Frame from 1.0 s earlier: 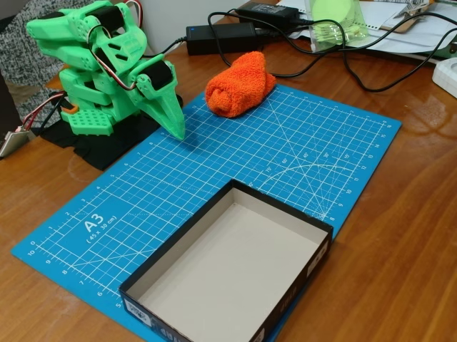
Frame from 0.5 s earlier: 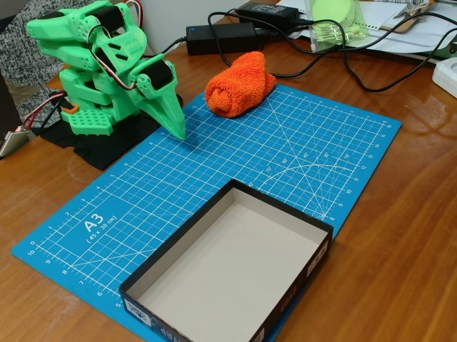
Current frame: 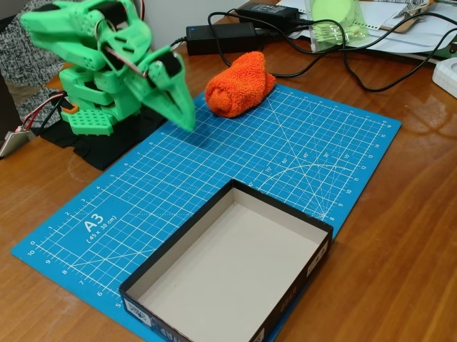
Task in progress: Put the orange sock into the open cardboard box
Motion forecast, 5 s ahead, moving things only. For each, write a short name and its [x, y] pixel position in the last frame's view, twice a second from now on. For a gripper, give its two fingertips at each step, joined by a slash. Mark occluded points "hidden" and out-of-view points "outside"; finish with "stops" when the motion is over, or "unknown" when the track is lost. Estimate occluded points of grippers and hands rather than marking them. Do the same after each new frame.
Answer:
gripper: [191, 130]/[191, 130] [222, 1]/outside [253, 32]/[255, 15] [240, 72]/[239, 58] [237, 58]/[239, 46] [227, 52]/[249, 49] [235, 74]/[247, 74] [228, 85]/[228, 85] [224, 83]/[243, 88] [229, 81]/[250, 80] [216, 87]/[264, 84]

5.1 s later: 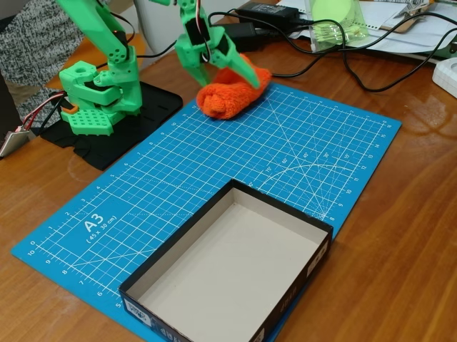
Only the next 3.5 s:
orange sock: [233, 88] [240, 88] [241, 114] [228, 203] [237, 248] [235, 257] [233, 264] [233, 264]
gripper: [214, 94]/[255, 94] [231, 99]/[233, 99] [218, 107]/[220, 105] [214, 227]/[216, 226] [197, 264]/[209, 268] [197, 255]/[235, 256] [187, 99]/[192, 97] [176, 137]/[176, 137]

